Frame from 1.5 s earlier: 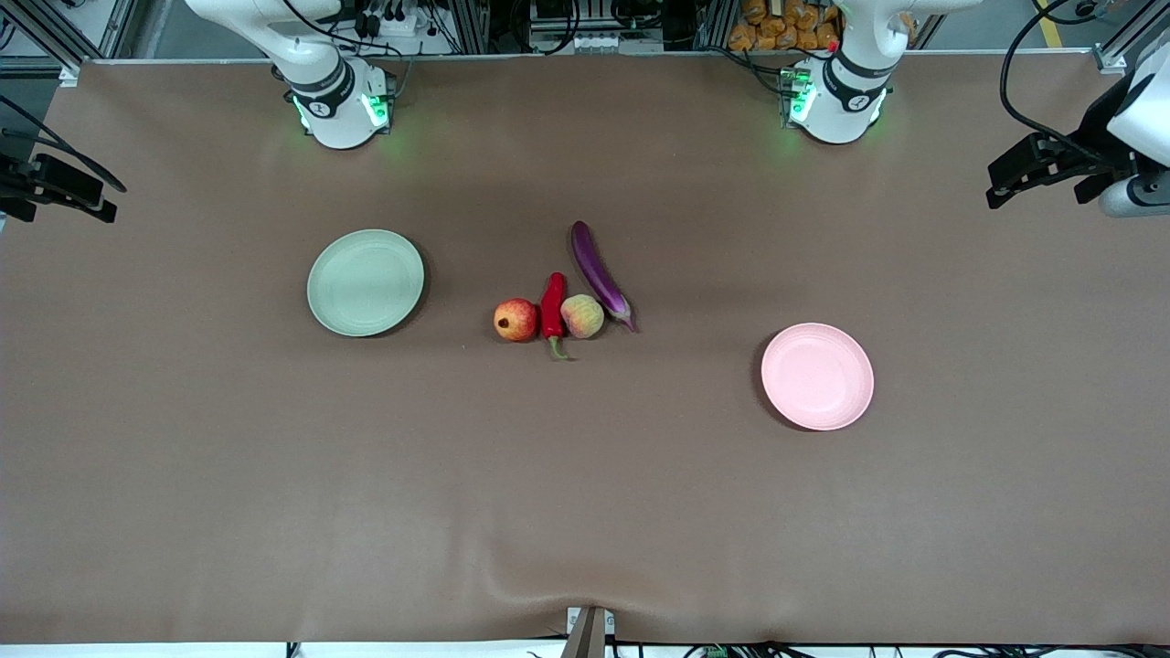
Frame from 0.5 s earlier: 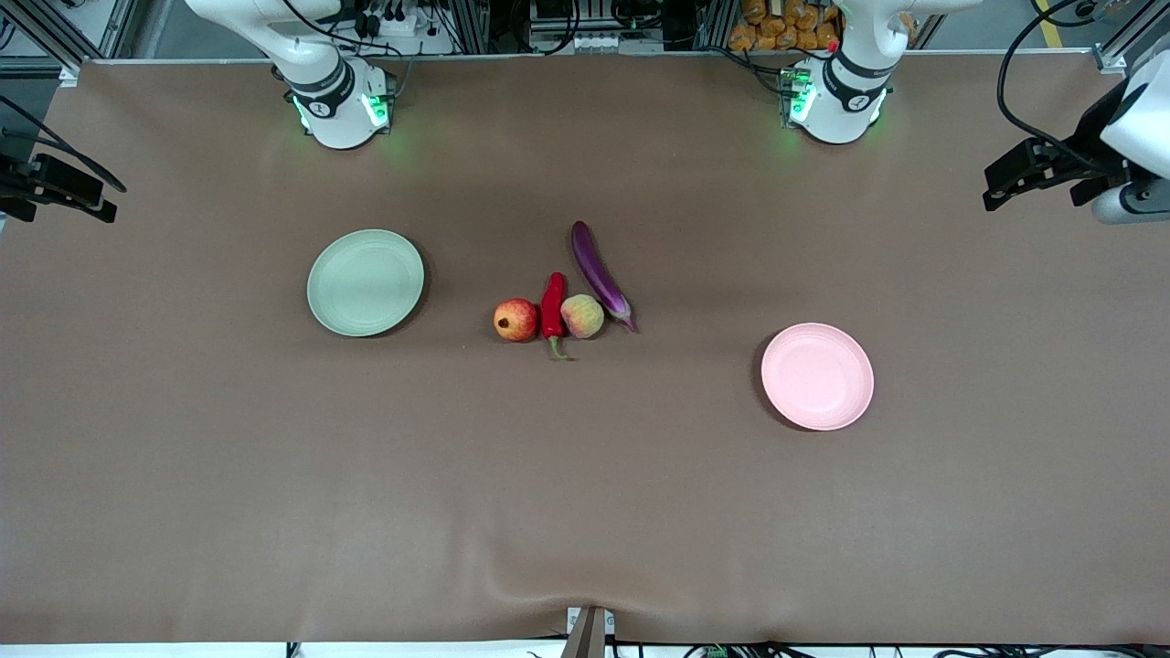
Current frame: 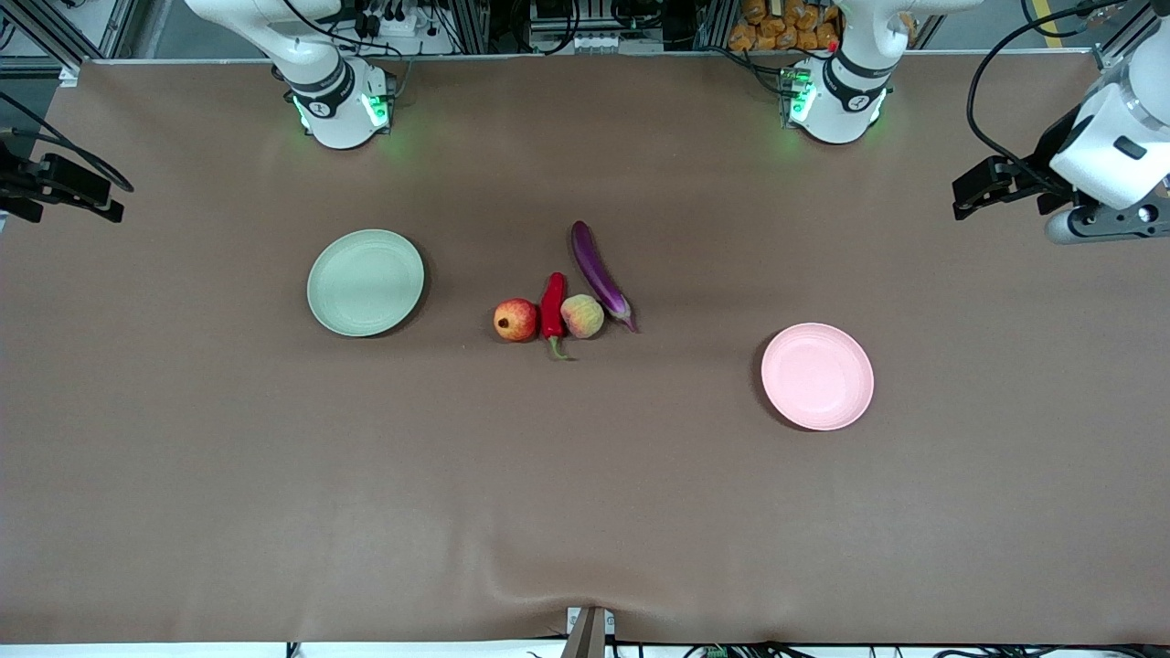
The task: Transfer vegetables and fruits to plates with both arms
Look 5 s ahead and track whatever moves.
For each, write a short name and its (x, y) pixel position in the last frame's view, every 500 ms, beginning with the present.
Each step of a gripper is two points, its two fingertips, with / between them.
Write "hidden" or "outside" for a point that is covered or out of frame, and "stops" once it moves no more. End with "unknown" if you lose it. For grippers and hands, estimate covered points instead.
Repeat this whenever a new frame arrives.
purple eggplant: (601, 274) (601, 274) (601, 274) (601, 274) (601, 274) (606, 276) (619, 279) (696, 300) (800, 358) (851, 380) (837, 375)
robot's left gripper: (958, 215)/(1036, 208) (933, 210)/(1007, 200) (757, 230)/(819, 215) (612, 240)/(662, 227) (569, 273)/(613, 258) (576, 280)/(608, 269) (605, 283)/(622, 277) (674, 291)/(692, 285) (786, 357)/(807, 353) (832, 381)/(852, 378) (822, 372)/(842, 369)
robot's right gripper: (45, 216)/(119, 216) (93, 214)/(166, 207) (122, 214)/(192, 200) (186, 243)/(254, 225) (215, 271)/(278, 257) (254, 293)/(309, 272) (333, 312)/(386, 287) (409, 319)/(461, 320) (461, 317)/(506, 333) (482, 317)/(526, 332) (488, 312)/(532, 327)

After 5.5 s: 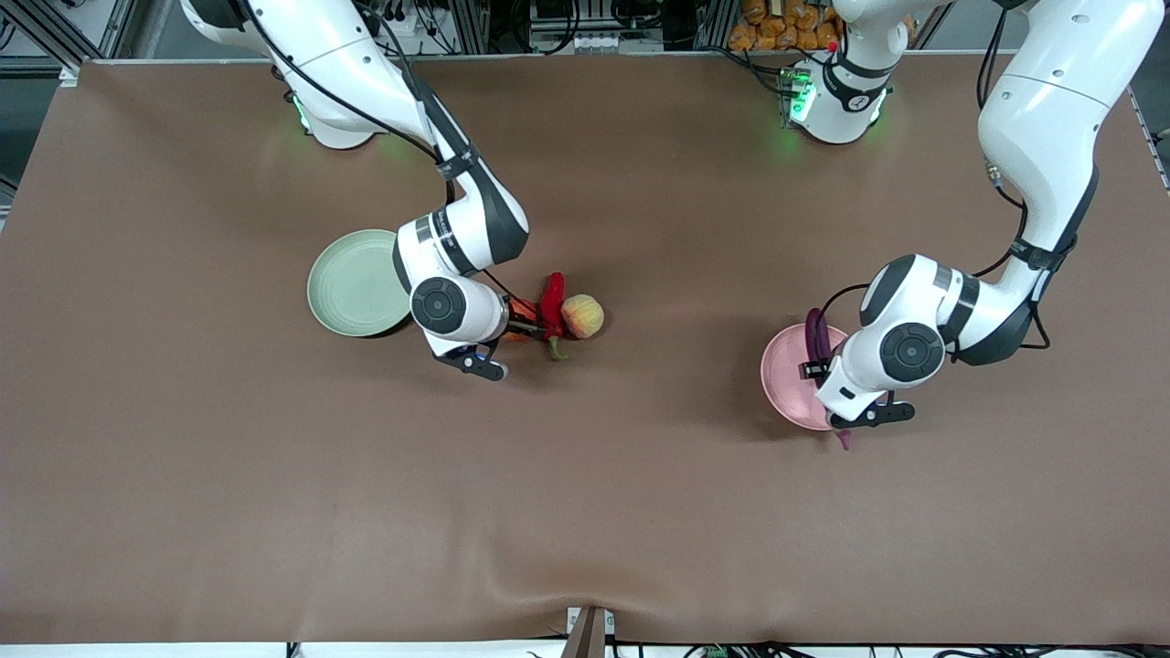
red chili pepper: (554, 313) (554, 313) (554, 313) (554, 313) (554, 313) (552, 313) (586, 326) (717, 382) (808, 400) (801, 391) (797, 386)
red pomegranate: (517, 320) (519, 322) (433, 320) (310, 315) (298, 304) (314, 286) (331, 275) (333, 272) (333, 272) hidden (333, 272)
robot's left gripper: (813, 372)/(852, 366) (784, 360)/(838, 353) (647, 300)/(700, 291) (540, 273)/(588, 267) (525, 301)/(565, 298) (533, 301)/(557, 299) (544, 300)/(561, 297) (702, 377)/(721, 371) (776, 389)/(794, 383) (777, 381)/(799, 374) (793, 386)/(847, 370)
robot's right gripper: (489, 313)/(531, 327) (498, 318)/(531, 330) (413, 320)/(448, 332) (290, 317)/(328, 322) (279, 308)/(314, 310) (295, 289)/(327, 289) (311, 279)/(347, 280) (281, 290)/(322, 289) (283, 304)/(326, 297) (375, 329)/(417, 317) (485, 329)/(529, 311)

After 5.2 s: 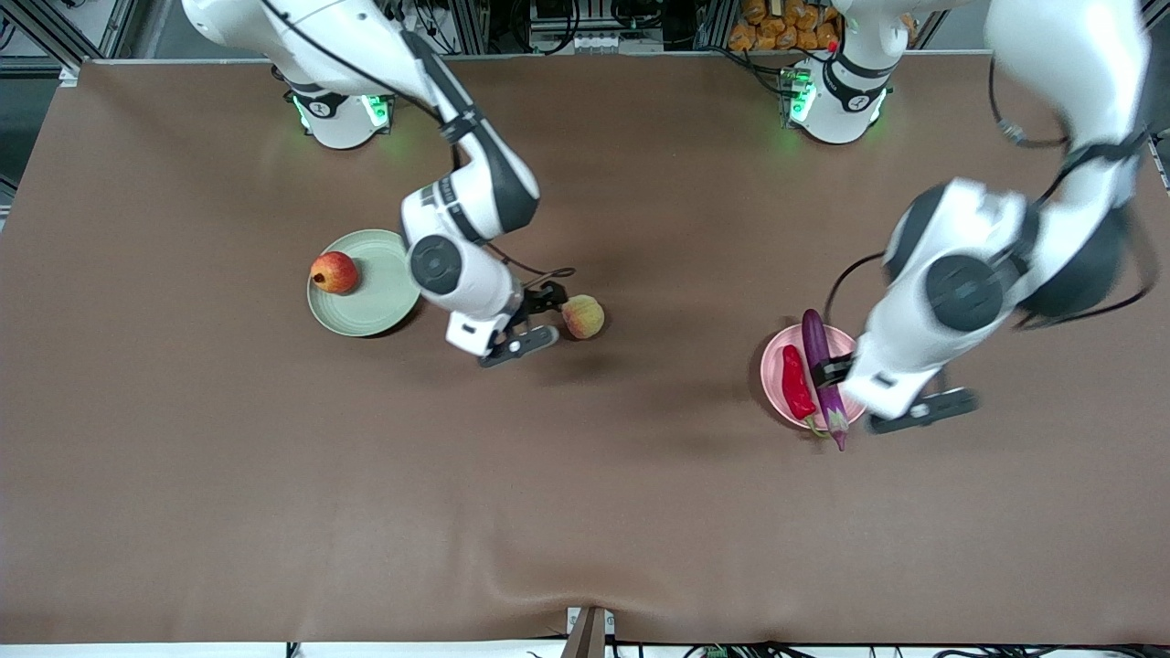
yellow-green peach: (581, 316) hidden hidden hidden (411, 333) (377, 319) (354, 296) (372, 264) (388, 248) stops
robot's left gripper: (830, 381)/(890, 364) (924, 320)/(997, 304) (976, 239)/(1058, 237) (1014, 189)/(1092, 193) (982, 217)/(1058, 219) (960, 214)/(1036, 215) (973, 206)/(1050, 207) (1000, 208)/(1078, 206) (1004, 208)/(1083, 205) (998, 207)/(1076, 205) (970, 201)/(1050, 203)
robot's right gripper: (513, 327)/(557, 308) (562, 325)/(606, 308) (561, 331)/(604, 314) (565, 332)/(596, 319) (456, 347)/(494, 341) (348, 324)/(384, 320) (331, 299)/(363, 294) (341, 292)/(384, 284) (219, 300)/(265, 296) (96, 272)/(157, 264) (13, 238)/(87, 236)

